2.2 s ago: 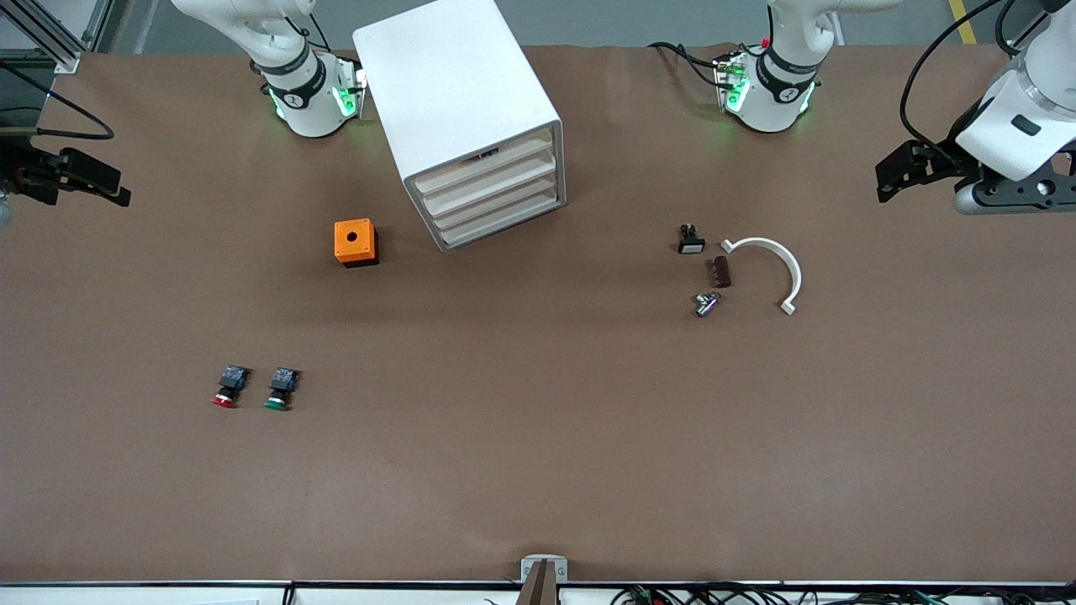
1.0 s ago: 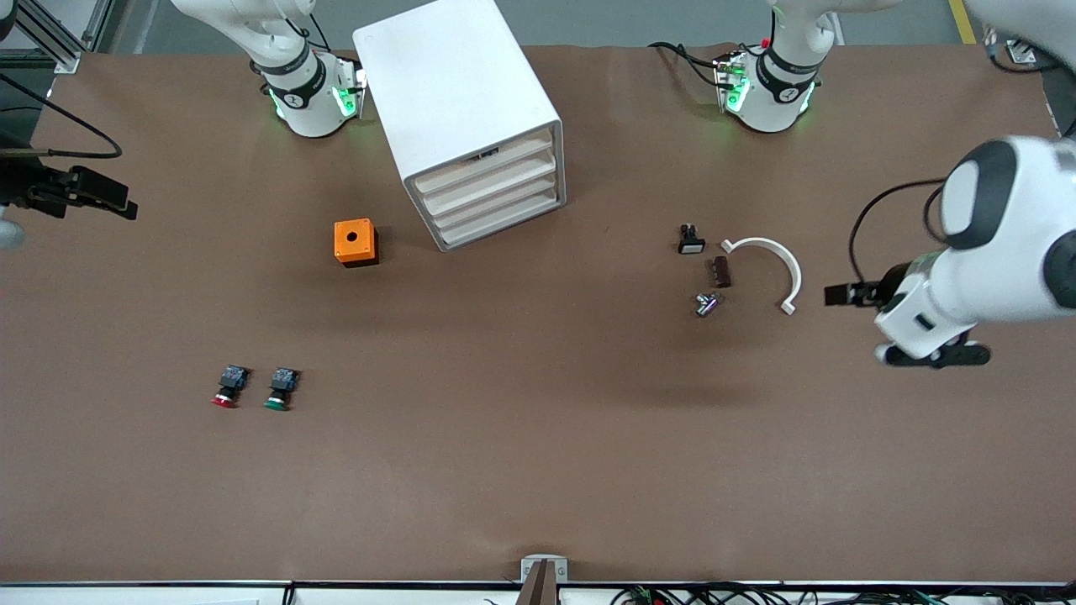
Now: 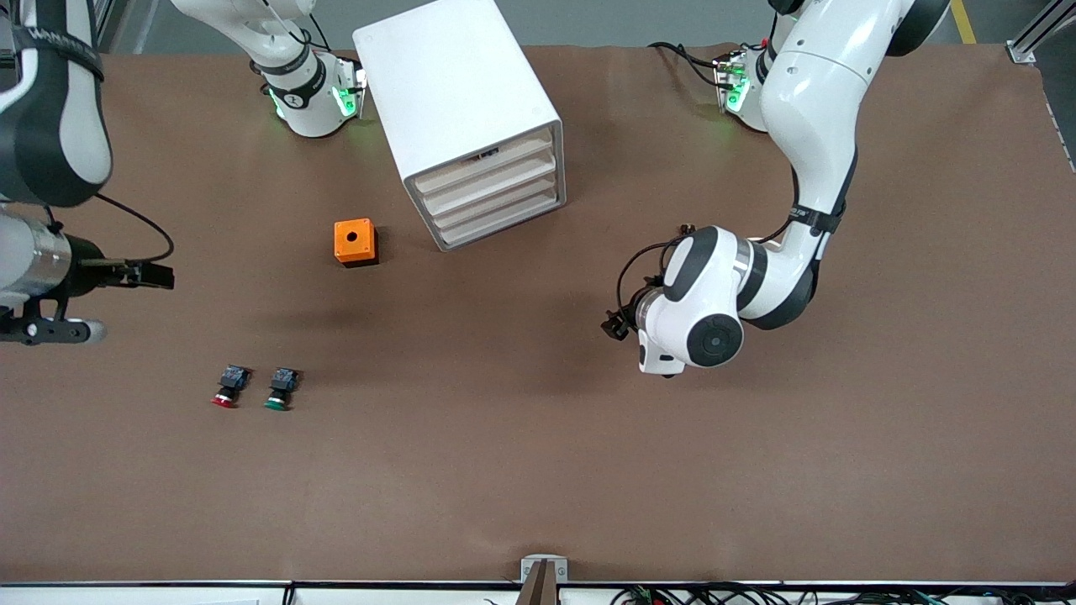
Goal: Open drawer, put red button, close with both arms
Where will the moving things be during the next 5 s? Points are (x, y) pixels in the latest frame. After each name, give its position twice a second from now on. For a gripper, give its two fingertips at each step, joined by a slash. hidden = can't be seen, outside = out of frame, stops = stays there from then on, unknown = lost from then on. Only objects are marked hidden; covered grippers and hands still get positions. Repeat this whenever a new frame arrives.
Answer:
red push button: (230, 387) (230, 387) (230, 387) (230, 387) (230, 387) (230, 387) (230, 387) (231, 387) (232, 386) (231, 381) (262, 340)
white cabinet drawer: (474, 143) (474, 143) (474, 143) (474, 143) (474, 143) (474, 143) (474, 143) (474, 143) (474, 143) (475, 145) (486, 172)
robot's left gripper: (614, 313)/(649, 283) (663, 310)/(688, 269) (604, 271)/(611, 229) (566, 240)/(567, 204) (536, 214)/(528, 182) (521, 209)/(512, 186) (513, 209)/(506, 189) (507, 198)/(501, 179) (501, 187)/(497, 175) (501, 185)/(500, 180) (523, 226)/(522, 221)
robot's right gripper: (109, 274)/(171, 277) (145, 327)/(200, 329) (186, 345)/(234, 351) (204, 360)/(247, 369) (216, 363)/(257, 375) (214, 366)/(254, 377) (217, 370)/(251, 379) (229, 373)/(246, 378) (231, 374)/(248, 378) (226, 368)/(244, 372) (217, 335)/(238, 338)

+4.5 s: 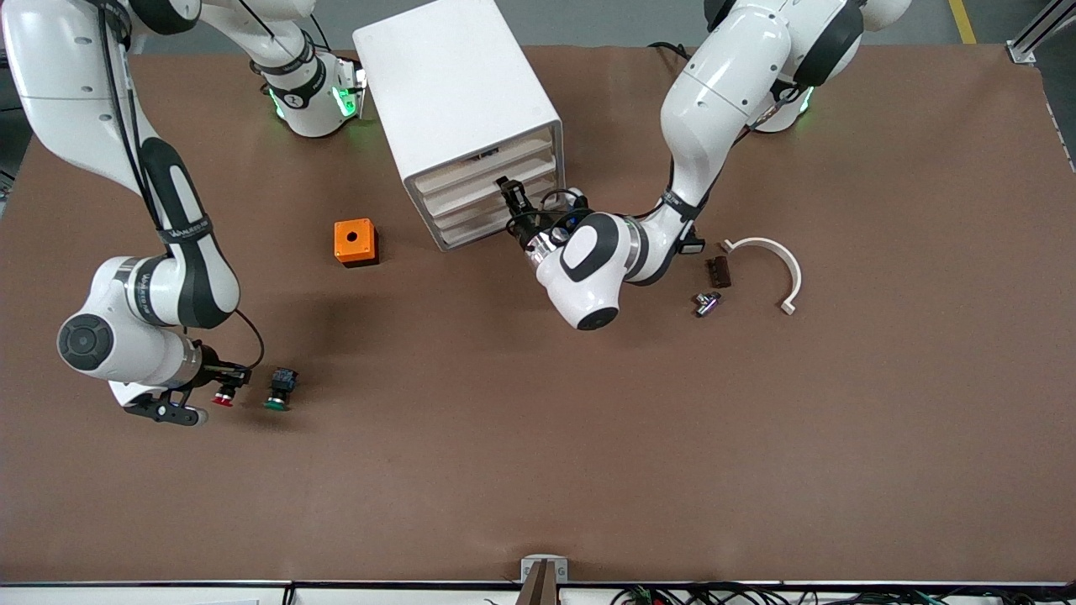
red push button: (229, 385) (259, 344) (290, 303) (350, 264) (437, 245) (484, 247) (494, 247) (501, 247) stops
white cabinet drawer: (474, 143) (485, 169) (496, 196) (503, 213) stops
robot's left gripper: (501, 184)/(499, 179) (521, 222)/(519, 217) (542, 254)/(540, 249) (569, 291)/(565, 267) (621, 342)/(625, 298) (681, 354)/(702, 308) (660, 358)/(701, 331) (606, 348)/(651, 329) (587, 347)/(631, 331) (578, 311)/(623, 298) (544, 284)/(589, 273)
robot's right gripper: (226, 370)/(245, 374) (216, 339)/(237, 343) (242, 281)/(265, 289) (367, 230)/(386, 245) (463, 219)/(475, 237) (492, 227)/(504, 245) (498, 228)/(510, 246) (509, 230)/(521, 247) (510, 229)/(525, 250) (457, 198)/(487, 242) (297, 187)/(343, 227)

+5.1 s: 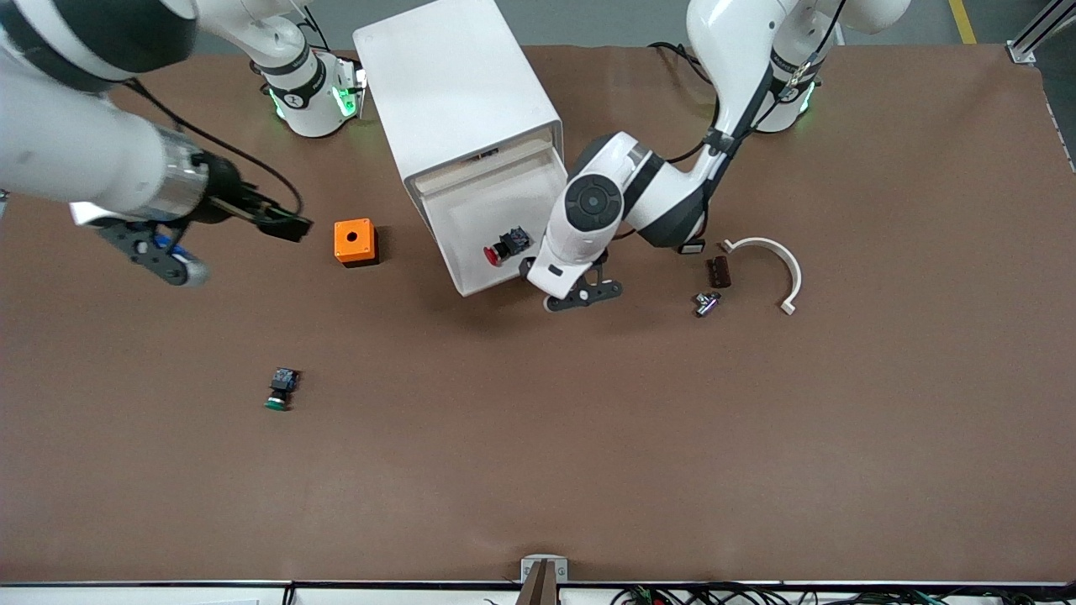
red push button: (506, 247) (495, 221) (485, 194) (477, 176) stops
white cabinet drawer: (503, 213) (492, 187) (481, 161) (474, 143) stops
robot's left gripper: (535, 276)/(580, 265) (505, 244)/(548, 232) (485, 211)/(526, 196) (493, 223)/(533, 207) (582, 315)/(628, 300) (694, 340)/(746, 331) (796, 310)/(855, 303) (835, 263)/(901, 255) (863, 264)/(932, 256) (869, 250)/(939, 241) (875, 232)/(947, 223)
robot's right gripper: (256, 190)/(306, 222) (141, 221)/(197, 231) (91, 241)/(149, 243) (57, 237)/(121, 240) (44, 235)/(110, 238) (40, 231)/(106, 233) (46, 221)/(112, 223) (43, 214)/(110, 211) stops

